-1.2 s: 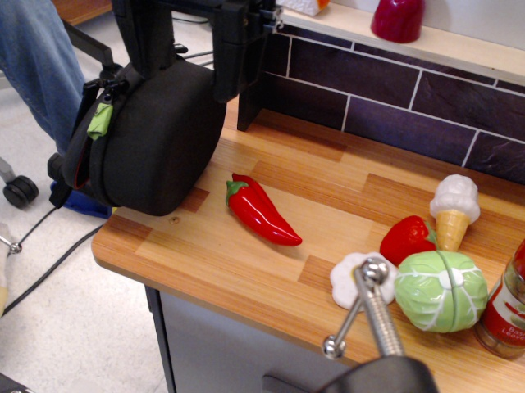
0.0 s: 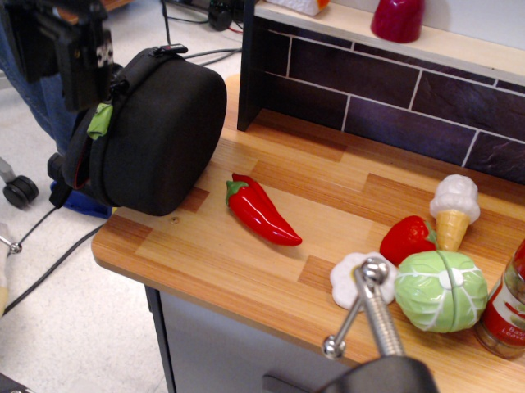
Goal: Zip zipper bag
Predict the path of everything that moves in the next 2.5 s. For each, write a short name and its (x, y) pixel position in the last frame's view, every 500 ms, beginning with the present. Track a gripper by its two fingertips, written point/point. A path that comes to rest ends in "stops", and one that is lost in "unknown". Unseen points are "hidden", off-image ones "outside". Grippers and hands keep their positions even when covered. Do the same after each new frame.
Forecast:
black robot gripper: (34, 79)/(80, 109) (56, 113)/(102, 144) (73, 132)/(112, 157) (64, 151)/(89, 167) (39, 179)/(53, 190) (45, 232)/(58, 244)

